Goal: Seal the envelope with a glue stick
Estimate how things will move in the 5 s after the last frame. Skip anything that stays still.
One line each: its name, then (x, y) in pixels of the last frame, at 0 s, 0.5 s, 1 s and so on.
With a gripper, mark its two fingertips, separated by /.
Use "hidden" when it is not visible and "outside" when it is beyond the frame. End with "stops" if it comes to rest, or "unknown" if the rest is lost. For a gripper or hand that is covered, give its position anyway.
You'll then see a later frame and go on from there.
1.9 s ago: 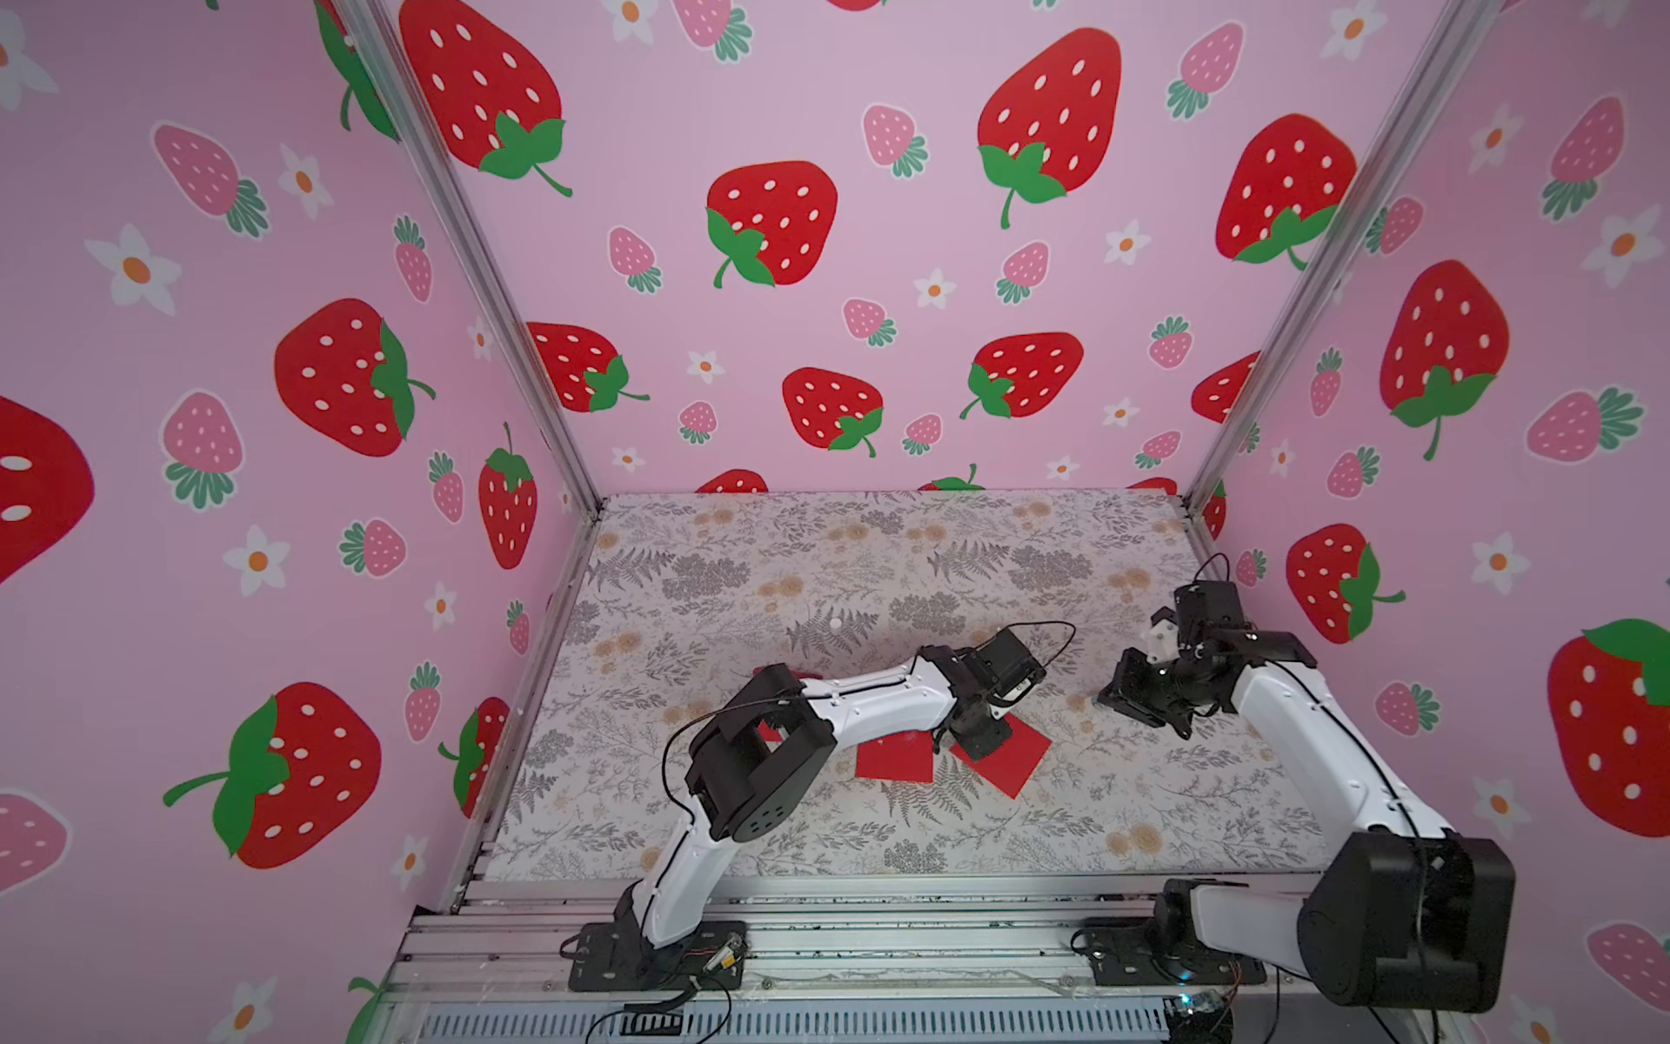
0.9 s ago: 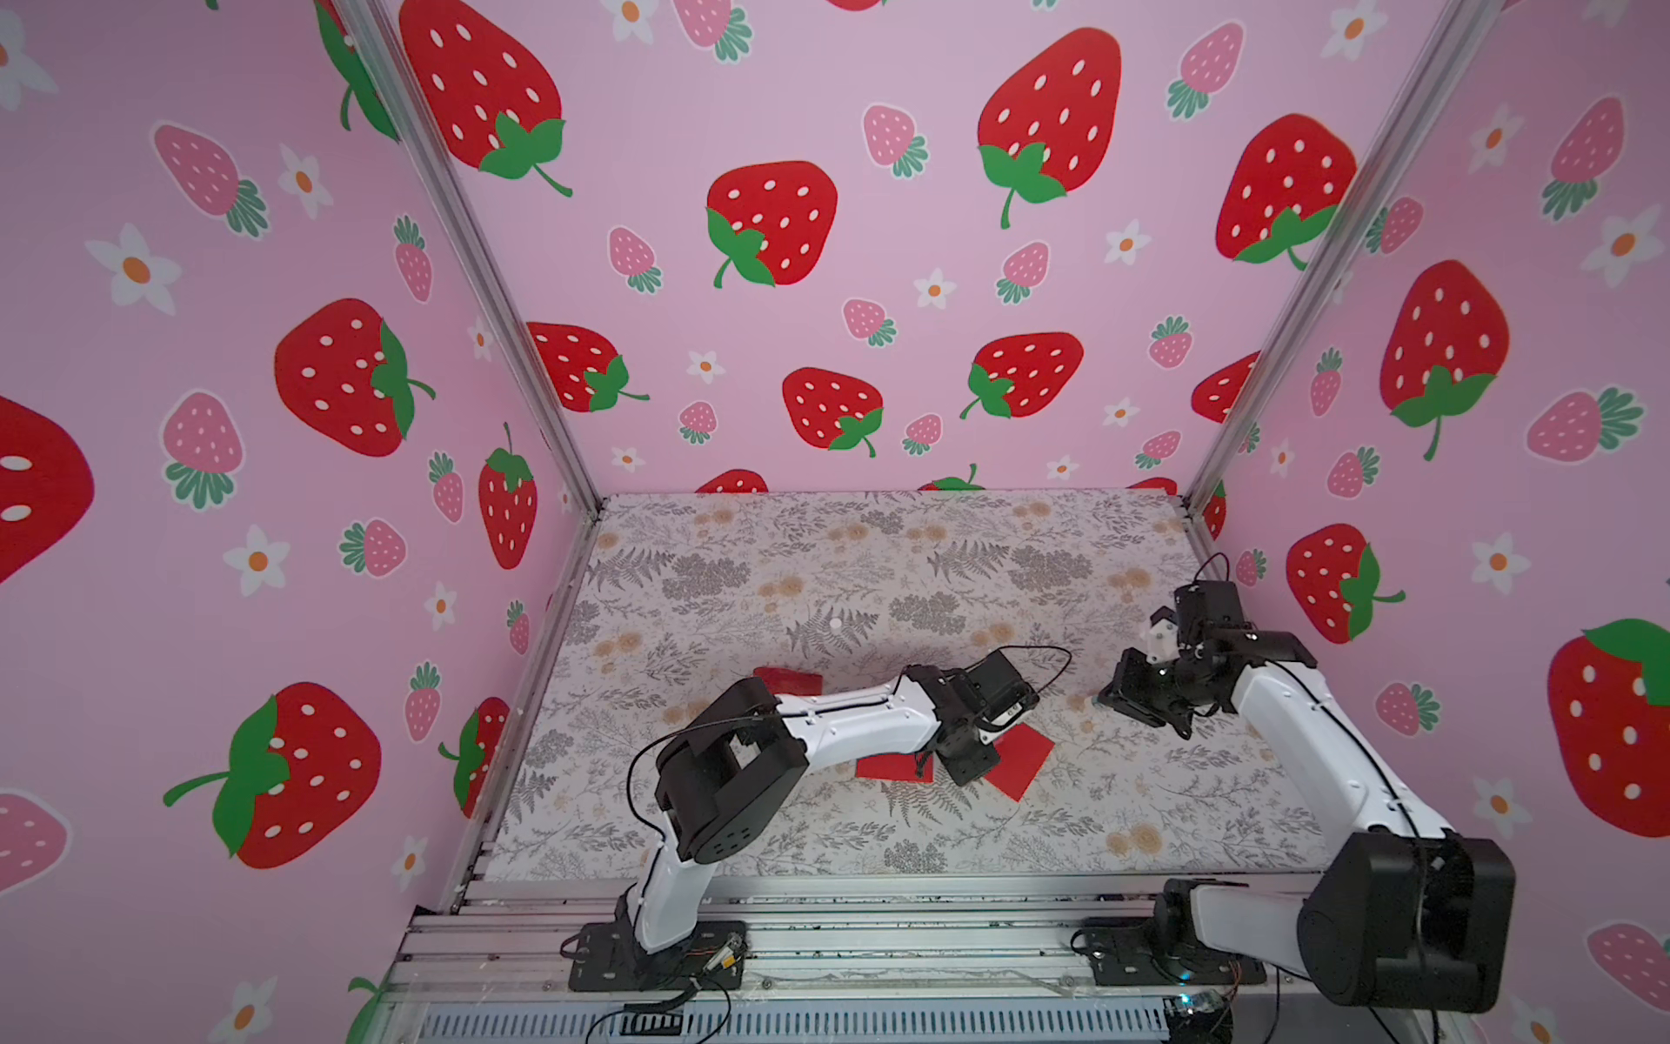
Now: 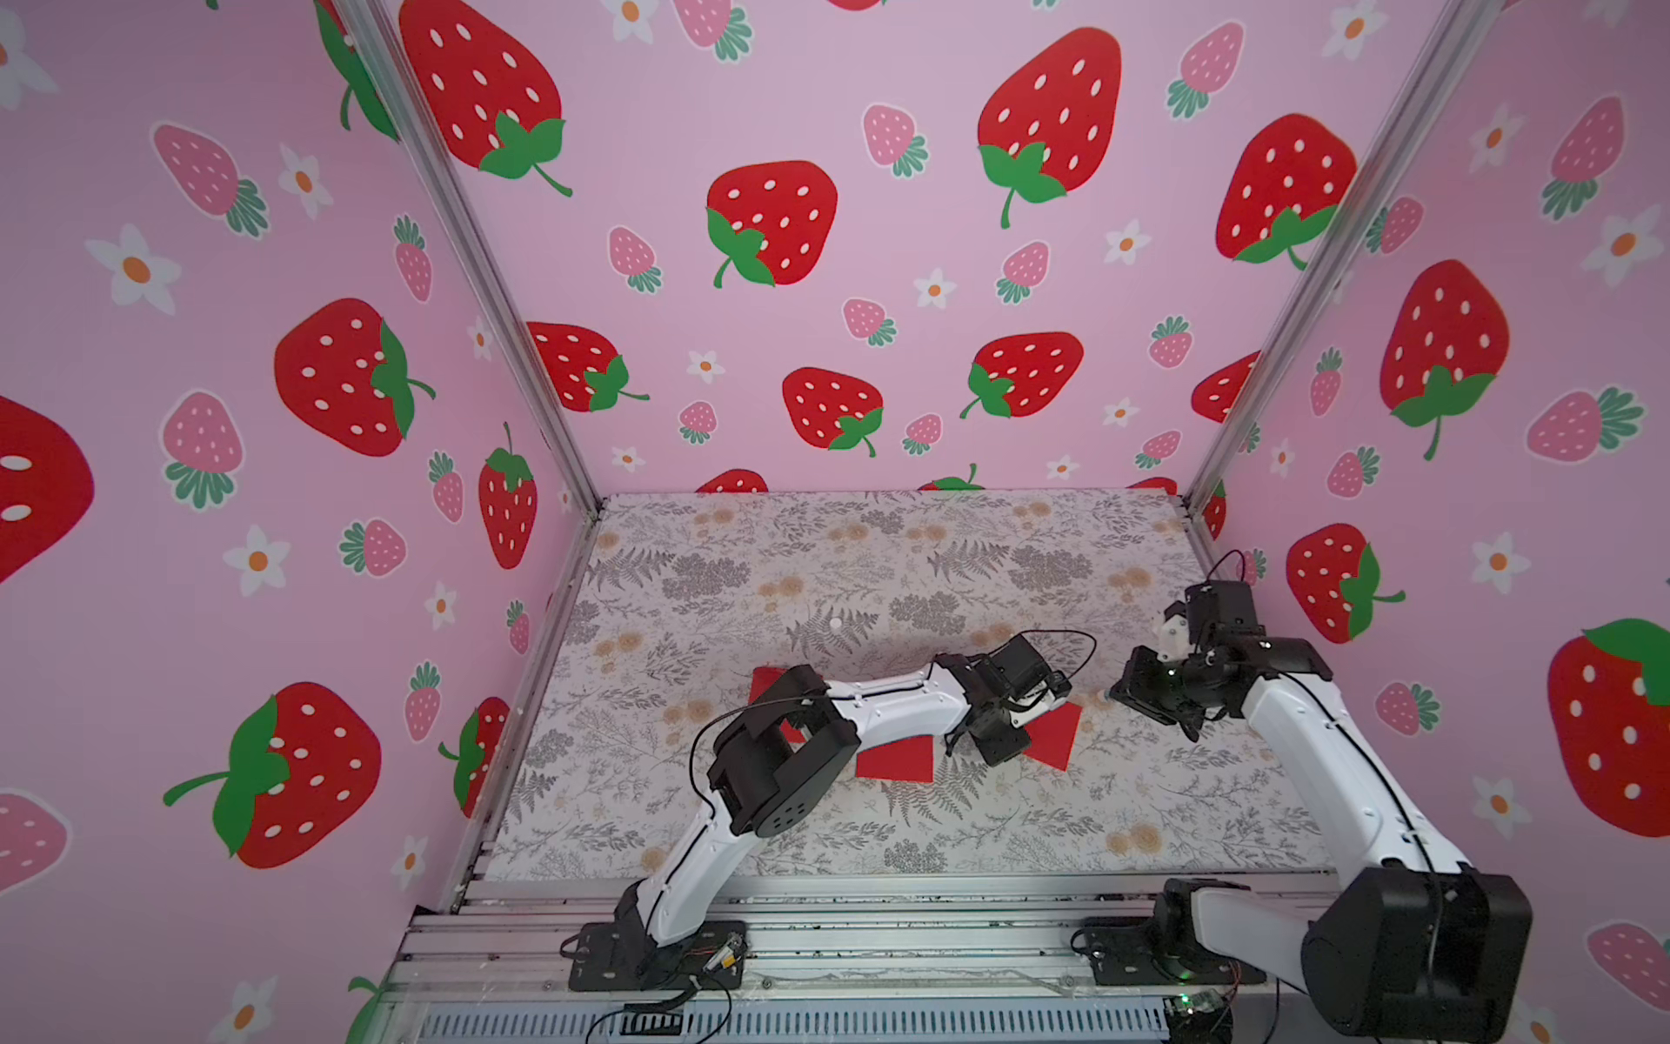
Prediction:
red envelope: (1041, 728) (1078, 718) stops
red envelope: (895, 741) (895, 741) (895, 741) (895, 741) (895, 741) (895, 741) (897, 741) (910, 742) (927, 746) stops
glue stick: (1114, 694) (1117, 689) (1113, 686) (1111, 680) (1108, 674) (1106, 674) (1106, 671) (1101, 673) (1069, 684) (1032, 694) (1027, 683)
robot's left gripper: (1000, 727)/(1014, 752) (1040, 710)/(1054, 733) (988, 678)/(1003, 703) (874, 673)/(892, 694) (848, 679)/(866, 700) (851, 693)/(867, 713) (864, 694)/(875, 710) (877, 711)/(880, 715) (912, 748)/(914, 750) (903, 740)/(917, 754) (878, 730)/(893, 741)
robot's right gripper: (1115, 692)/(1126, 698) (1119, 688)/(1130, 694) (1117, 681)/(1128, 688) (1111, 678)/(1121, 685) (1109, 675)/(1119, 681) (1108, 671)/(1118, 677) (1108, 671)/(1118, 678) (1107, 671)/(1117, 677) (1060, 680)/(1071, 684) (1033, 689)/(1045, 692) (1028, 677)/(1039, 680)

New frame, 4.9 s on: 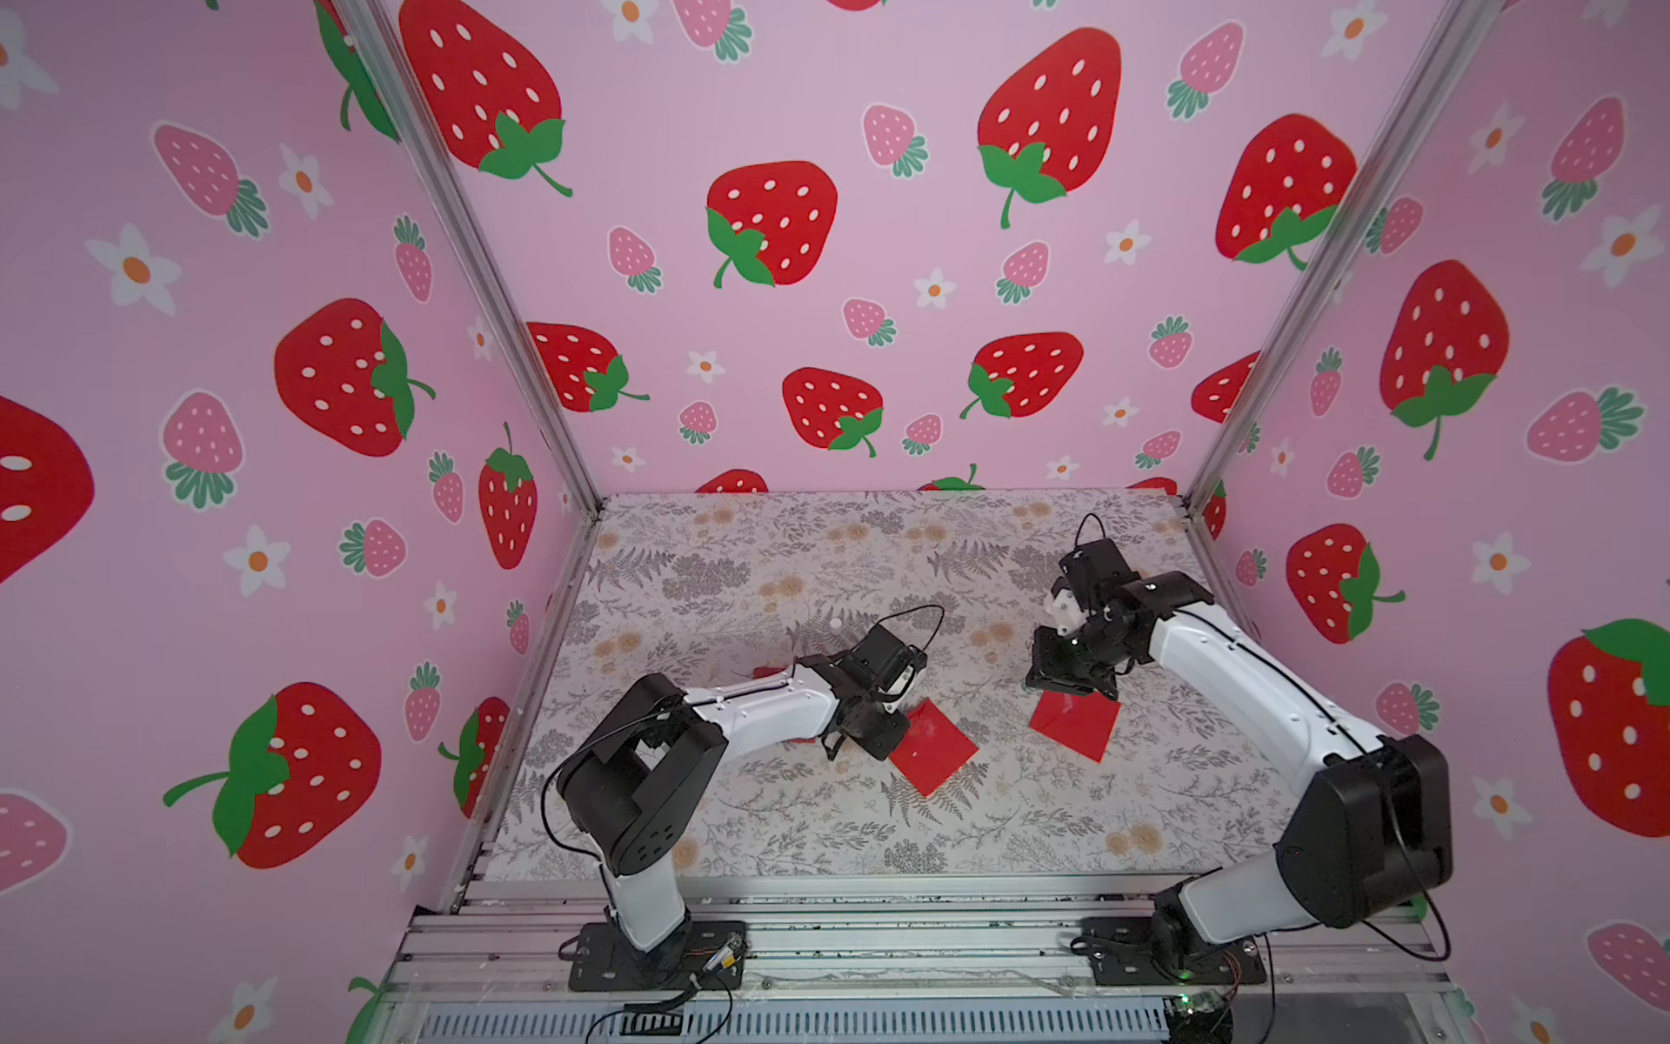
red envelope: (929, 746) (931, 746) (968, 768) (980, 775) stops
glue stick: (1028, 684) (1023, 679) (1003, 694) (988, 720) (976, 739) (968, 744) stops
robot's left gripper: (878, 725)/(894, 738) (890, 731)/(893, 734) (932, 758)/(933, 759) stops
robot's right gripper: (1029, 679)/(1040, 682) (1022, 672)/(1032, 675) (1003, 689)/(1014, 690) (998, 723)/(1009, 724) (991, 741)/(1003, 740) (977, 752)/(988, 751) (991, 751)/(1003, 750) (990, 752)/(1002, 751) (978, 757)/(990, 756) (994, 758)/(1006, 757) (977, 764)/(989, 764)

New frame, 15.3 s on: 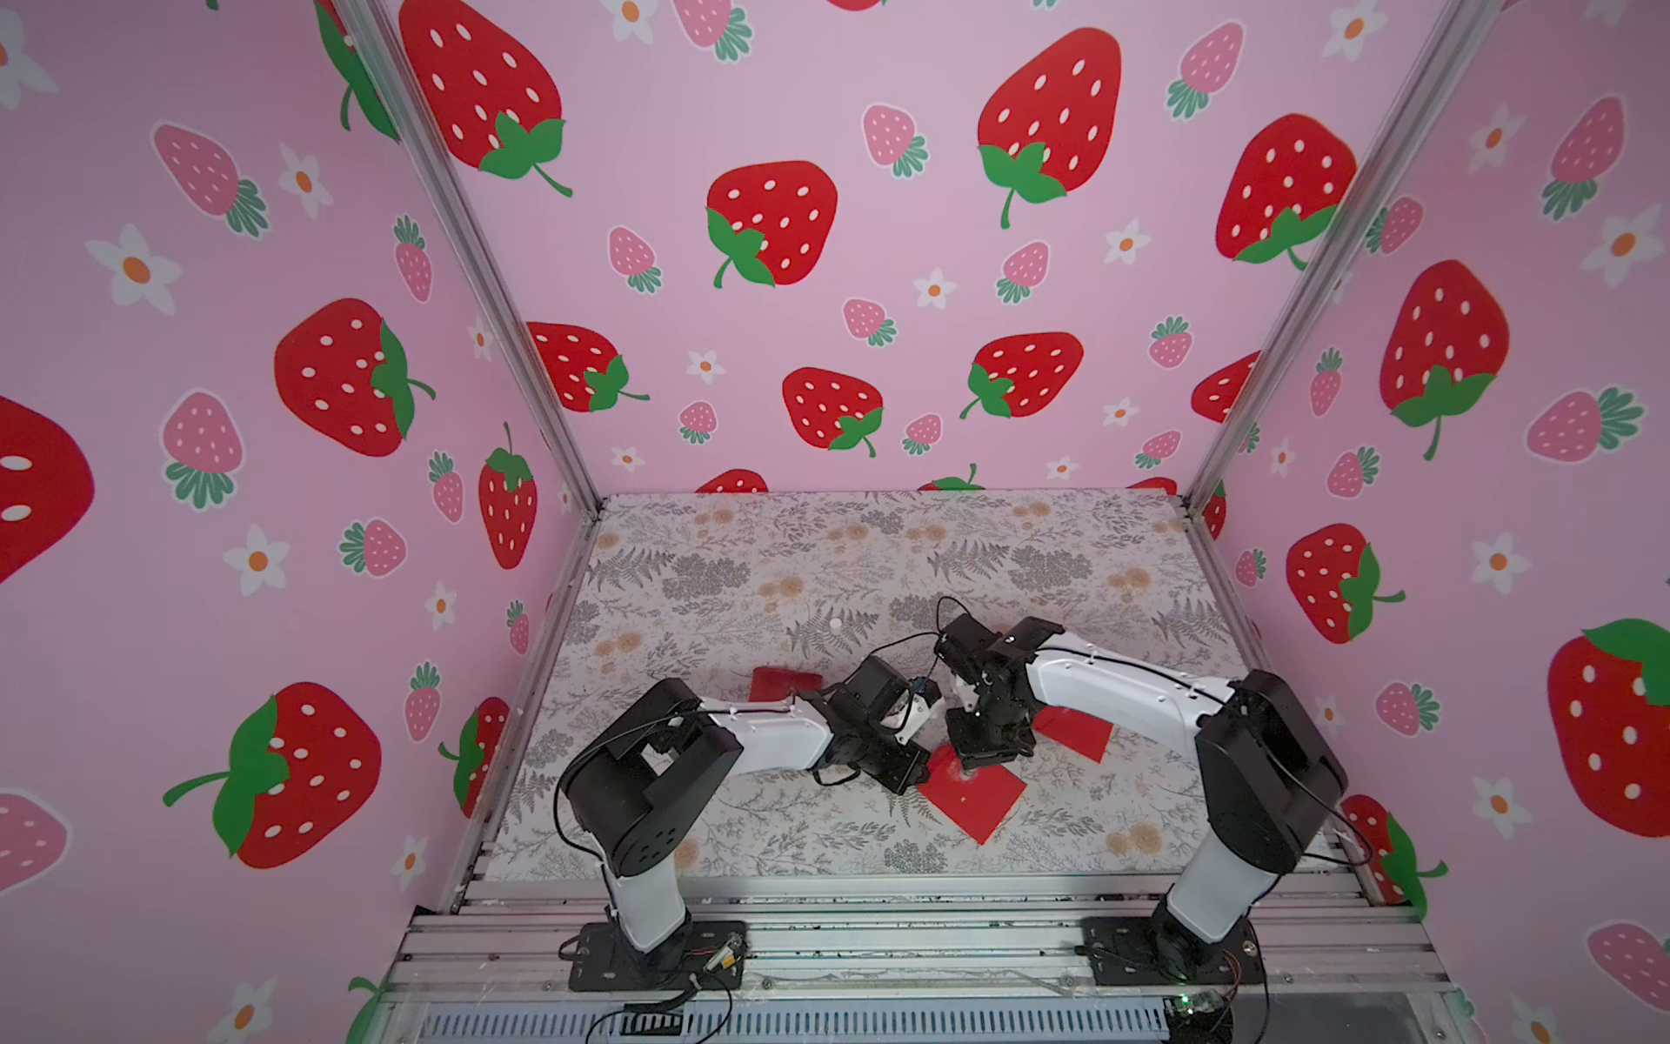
red envelope: (976, 788) (971, 780) (932, 778) (926, 778) (926, 778) (924, 776) (922, 774) (919, 771) stops
glue stick: (965, 765) (955, 754) (1026, 699) (1031, 697) (1031, 694) (1030, 694) (1029, 694) stops
robot's left gripper: (926, 778)/(926, 778) (925, 778)/(925, 778) (887, 773)/(888, 774) (906, 737)/(911, 740) (896, 749)/(901, 752) (899, 729)/(908, 734) (896, 738)/(904, 743) (894, 742)/(899, 745) (879, 739)/(880, 739) (881, 743)/(881, 743) (899, 760)/(903, 763)
robot's right gripper: (966, 761)/(978, 760) (974, 746)/(986, 746) (1021, 696)/(1031, 701) (1029, 692)/(1039, 698) (1028, 691)/(1037, 696) (1027, 691)/(1036, 697) (1026, 690)/(1035, 695) stops

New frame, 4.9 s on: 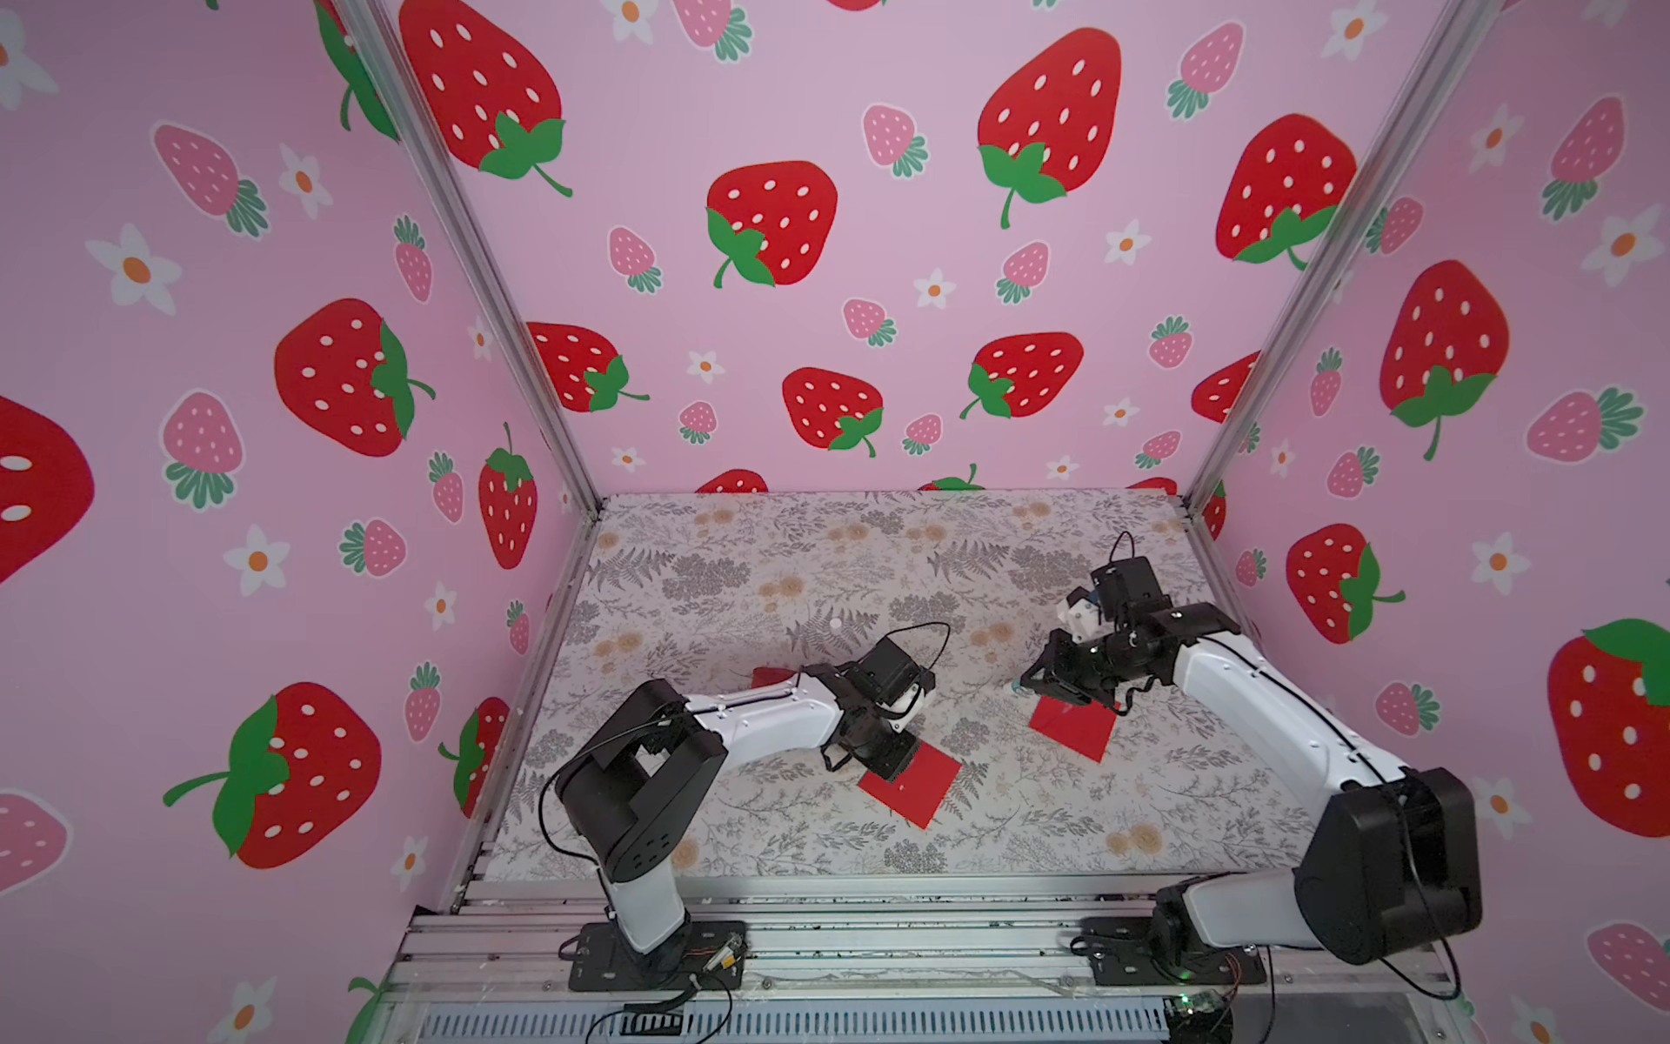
robot's right gripper: (1023, 678)/(1032, 683) (1017, 679)/(1026, 684) (1014, 681)/(1022, 686) (1013, 678)/(1022, 684) (1012, 677)/(1021, 682) (1006, 648)/(1014, 653) (1005, 649)/(1014, 654) (1020, 650)/(1029, 655) stops

